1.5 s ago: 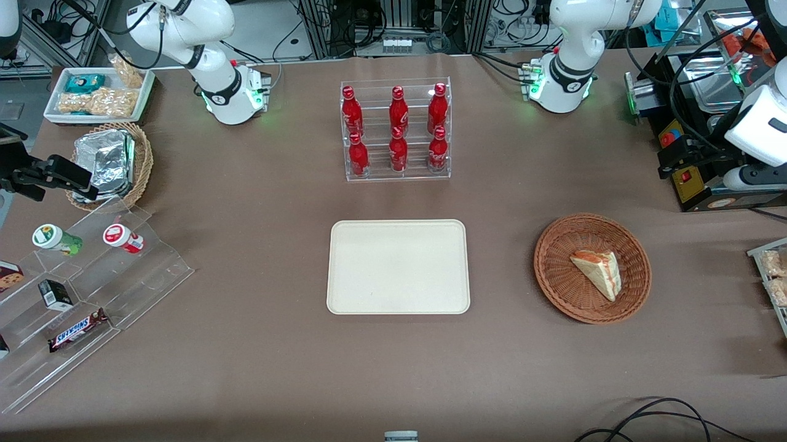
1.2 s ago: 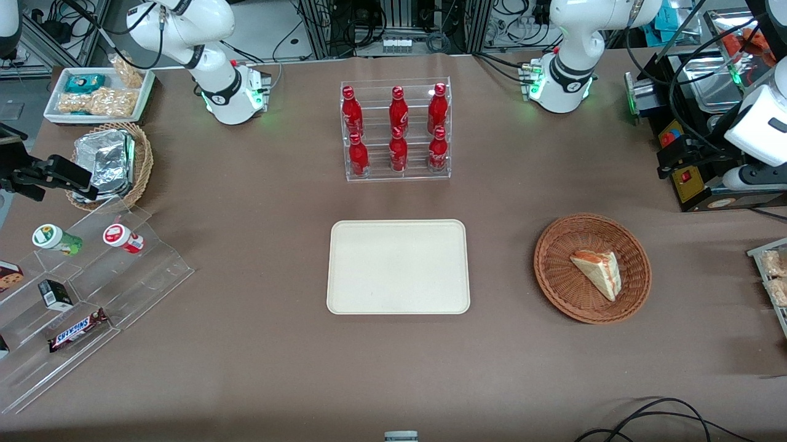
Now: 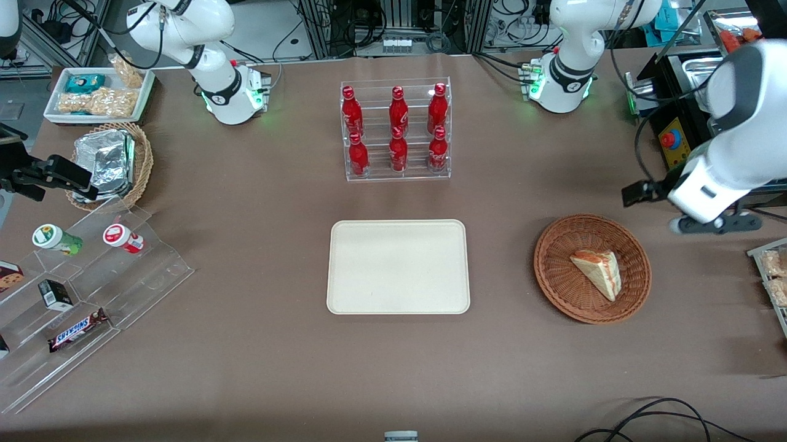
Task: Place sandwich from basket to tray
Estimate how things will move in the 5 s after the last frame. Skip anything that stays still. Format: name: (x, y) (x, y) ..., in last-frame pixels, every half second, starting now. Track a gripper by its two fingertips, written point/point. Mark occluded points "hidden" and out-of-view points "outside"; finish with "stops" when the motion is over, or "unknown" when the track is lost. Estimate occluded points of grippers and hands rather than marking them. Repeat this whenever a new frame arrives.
triangular sandwich: (599, 271) (599, 271) (599, 271) (599, 271) (607, 263) (551, 261) (478, 269) (432, 274) (408, 273) (392, 273) (392, 273)
gripper: (625, 205)/(669, 202) (604, 242)/(639, 235) (601, 265)/(621, 240) (596, 276)/(608, 250) (608, 263)/(613, 253) (566, 254)/(570, 250) (477, 255)/(482, 253) (419, 260)/(424, 260) (392, 261)/(398, 260) (377, 257)/(406, 251) (430, 230)/(469, 216)

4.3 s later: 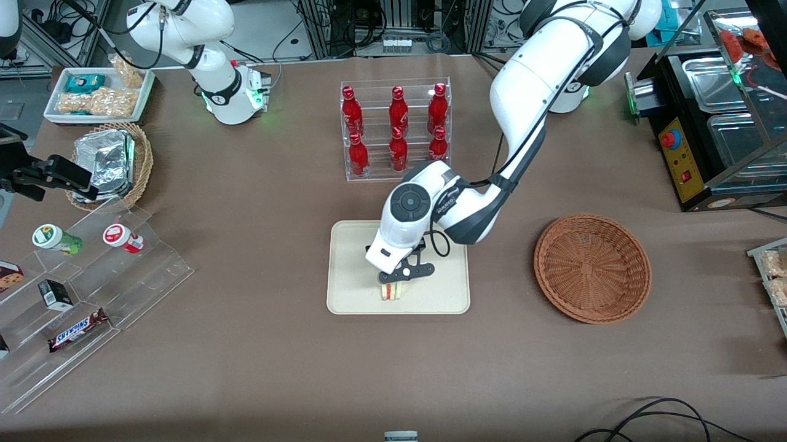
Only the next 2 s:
gripper: (381, 261)/(402, 257) (401, 232)/(440, 222) (491, 247)/(529, 228) (560, 217)/(601, 204) (611, 183)/(657, 175)

